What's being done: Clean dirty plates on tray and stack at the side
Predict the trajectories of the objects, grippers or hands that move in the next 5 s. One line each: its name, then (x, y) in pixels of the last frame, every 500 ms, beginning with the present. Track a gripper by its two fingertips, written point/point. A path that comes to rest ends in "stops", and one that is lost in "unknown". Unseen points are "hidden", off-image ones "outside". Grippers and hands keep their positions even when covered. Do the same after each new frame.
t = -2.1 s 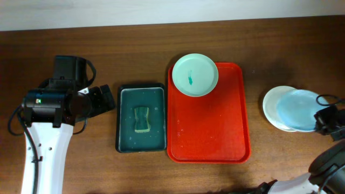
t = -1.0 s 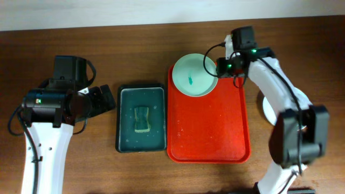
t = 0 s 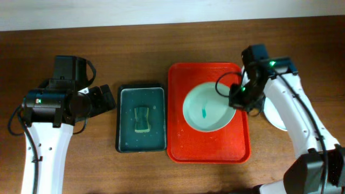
mint green plate: (209, 107) (205, 121) (204, 121) (204, 121) (204, 121) (204, 121) (204, 121) (204, 121) (204, 121) (203, 120) (202, 118)
green and yellow sponge: (142, 120) (142, 120) (142, 120) (142, 121) (142, 123) (142, 126) (142, 128) (143, 126) (144, 116) (150, 108) (170, 109)
robot's left gripper: (77, 113)/(108, 100) (77, 113)/(108, 100) (99, 103)/(124, 95) (137, 123)/(150, 122) (139, 130)/(149, 129) (144, 120)/(145, 120) (133, 117)/(150, 117) (145, 131)/(145, 131) (145, 111)/(145, 111) (149, 107)/(149, 107) (178, 100)/(178, 100)
robot's right gripper: (234, 109)/(234, 109) (225, 131)/(233, 134) (226, 112)/(253, 114) (229, 113)/(250, 115) (229, 114)/(250, 115) (229, 114)/(250, 116) (230, 115)/(250, 116) (231, 116)/(246, 117) (231, 118)/(241, 120) (228, 117)/(233, 117) (225, 118)/(225, 118)

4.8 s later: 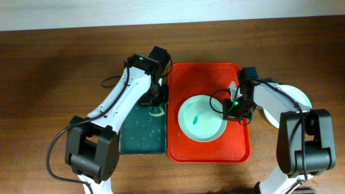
green and yellow sponge: (156, 106) (190, 115) (191, 120) (187, 116) (185, 113) (196, 112) (203, 113) (185, 115) (192, 110) (189, 119) (176, 104)
robot's left gripper: (158, 105)/(158, 105) (205, 109)/(205, 109) (194, 119)/(194, 119) (209, 111)/(209, 111) (190, 114)/(190, 114) (201, 105)/(201, 105) (209, 116)/(209, 116) (184, 117)/(184, 117) (205, 107)/(205, 107) (200, 123)/(200, 123) (178, 102)/(178, 102)

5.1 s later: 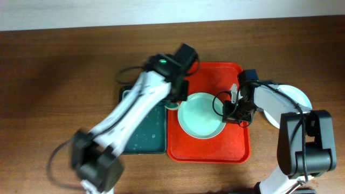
mint green plate: (202, 116) (202, 116) (204, 120) (185, 103) (151, 95) (146, 99) (147, 98) (147, 98) (161, 99) (240, 75) (288, 108)
green and yellow sponge: (172, 100) (144, 117) (146, 119) (146, 119) (146, 119) (146, 119) hidden hidden (146, 119) stops
robot's left gripper: (171, 96)/(171, 96) (143, 116)/(143, 116) (113, 107)/(140, 101) (86, 107)/(116, 96) stops
robot's right gripper: (224, 121)/(225, 121) (224, 121)/(225, 122) (227, 125)/(228, 125) (199, 103)/(199, 103) (179, 90)/(179, 90) (173, 93)/(173, 93) (173, 92)/(173, 92) (173, 92)/(173, 92) (184, 94)/(184, 94) (269, 90)/(269, 90) (306, 119)/(311, 127)

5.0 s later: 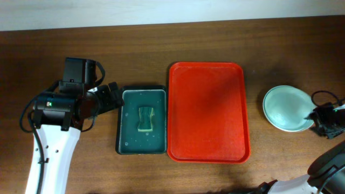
robot's left gripper: (86, 107)/(116, 96) (86, 107)/(116, 96) (86, 107)/(116, 96) (86, 107)/(116, 96) (86, 107)/(116, 96) (86, 107)/(116, 96) (84, 107)/(113, 95) (81, 122)/(109, 114) (89, 127)/(114, 121) stops
robot's right gripper: (306, 119)/(311, 127) (268, 102)/(280, 108) (233, 143)/(259, 129) (233, 130)/(262, 111) (220, 129)/(244, 113) (219, 131)/(242, 115) stops

